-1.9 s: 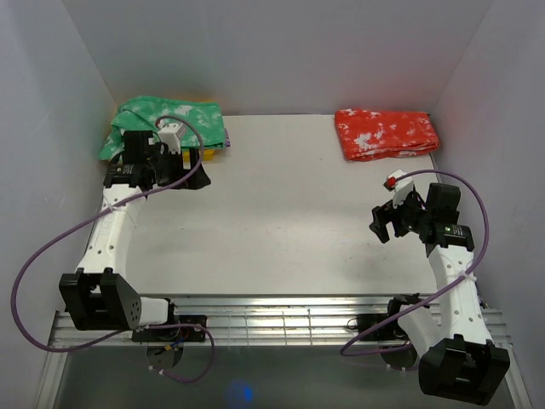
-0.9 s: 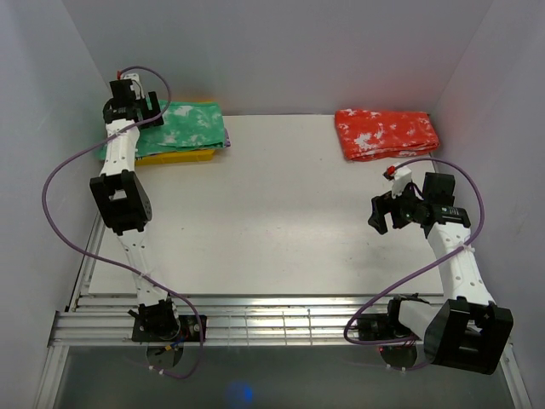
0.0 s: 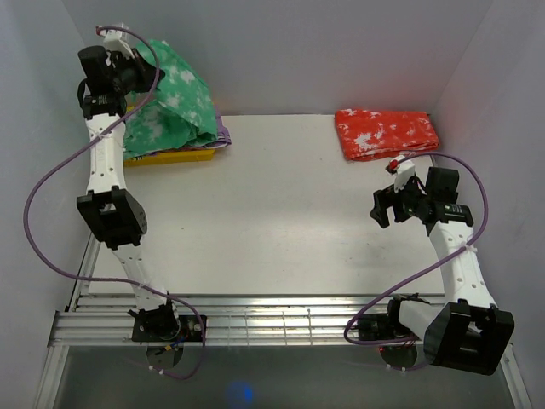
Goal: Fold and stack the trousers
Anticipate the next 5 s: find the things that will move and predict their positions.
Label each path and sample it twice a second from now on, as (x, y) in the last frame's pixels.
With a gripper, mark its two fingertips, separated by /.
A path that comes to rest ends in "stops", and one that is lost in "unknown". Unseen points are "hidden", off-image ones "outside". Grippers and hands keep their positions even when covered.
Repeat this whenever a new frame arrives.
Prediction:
green tie-dye trousers: (165, 107) (194, 98) (304, 172) (276, 217) (263, 220) (261, 220) (268, 208) (273, 187) (286, 213) (289, 221) (289, 221)
robot's left gripper: (163, 72)/(163, 72) (186, 21)/(186, 21) (241, 102)/(241, 102) (185, 187)/(187, 187) (154, 167)/(171, 174) (166, 178)/(174, 191) (172, 186)/(172, 186) (164, 160)/(164, 160) (158, 238)/(163, 247) (139, 199)/(154, 221) (143, 219)/(148, 239)
robot's right gripper: (371, 213)/(393, 201) (371, 203)/(393, 190) (362, 208)/(381, 192) (361, 222)/(371, 212) (357, 241)/(371, 231) (350, 239)/(354, 234) (361, 201)/(361, 201) (389, 176)/(389, 176) (391, 251)/(396, 223) (408, 213)/(419, 186) (391, 231)/(401, 213)

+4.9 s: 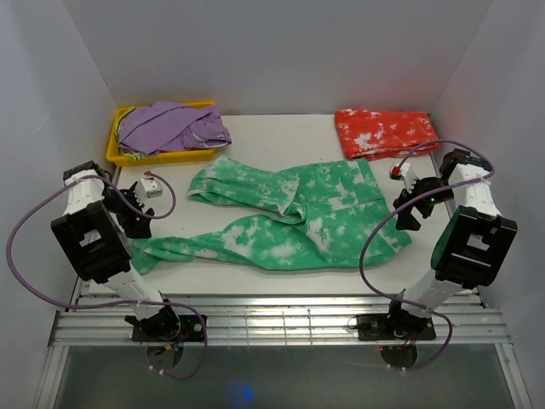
green tie-dye trousers: (289, 221) (289, 222) (289, 222) (291, 220) (293, 225) (295, 232) (295, 233) (295, 233) (294, 232) (290, 227) (278, 220)
robot's left gripper: (144, 217)/(151, 236) (126, 206)/(131, 227) (123, 229)/(123, 249) (135, 228)/(135, 228) (101, 177)/(101, 177) (99, 249)/(115, 265) (150, 179)/(165, 203) (283, 174)/(299, 194) (316, 184)/(335, 197) (304, 191)/(304, 191) (212, 124)/(212, 124)
robot's right gripper: (396, 227)/(406, 207) (377, 245)/(386, 231) (379, 240)/(389, 226) (373, 234)/(382, 221) (374, 237)/(383, 227) (388, 243)/(399, 233) (397, 237)/(411, 224) (385, 209)/(404, 202) (384, 210)/(404, 209) (389, 214)/(407, 214) (393, 216)/(409, 213)

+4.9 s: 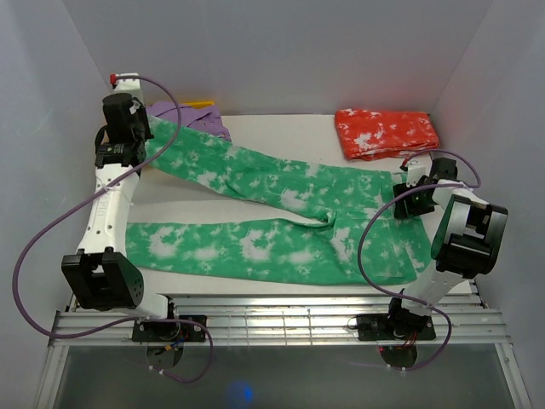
green tie-dye trousers: (278, 219) (276, 226) (275, 230) stops
robot's left gripper: (137, 123)/(137, 123) (110, 157)/(110, 157) (107, 174)/(129, 172) (134, 229)/(150, 232) (125, 246)/(131, 247) (121, 245)/(134, 246) (136, 210)/(149, 212) (163, 199)/(175, 201) (162, 214)/(174, 217) (154, 177)/(166, 180) (157, 178)/(168, 181)
robot's right gripper: (397, 217)/(413, 213) (403, 218)/(418, 214) (402, 218)/(420, 212) (399, 231)/(415, 223) (399, 239)/(413, 232) (399, 231)/(413, 222) (396, 251)/(405, 243) (401, 253)/(409, 247) (412, 197)/(421, 191) (387, 182)/(395, 177) (395, 170)/(404, 157)

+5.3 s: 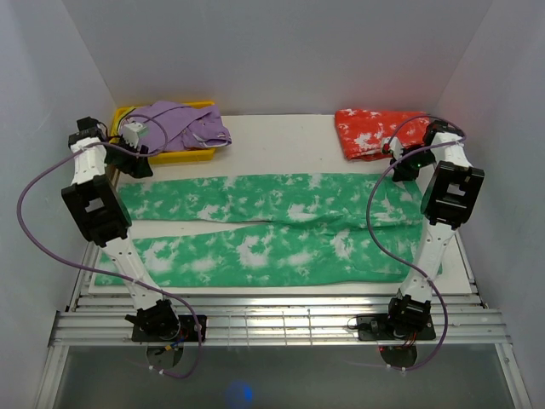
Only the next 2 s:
green tie-dye trousers: (272, 231) (272, 231) (272, 234) (273, 227) (278, 214)
robot's left gripper: (142, 166)/(154, 174) (148, 177)/(155, 186) (151, 199)/(153, 203) (147, 182)/(147, 182) (128, 137)/(128, 137)
robot's right gripper: (394, 182)/(394, 181) (395, 183)/(395, 183) (396, 183)/(396, 183) (399, 176)/(399, 175) (429, 144)/(430, 144)

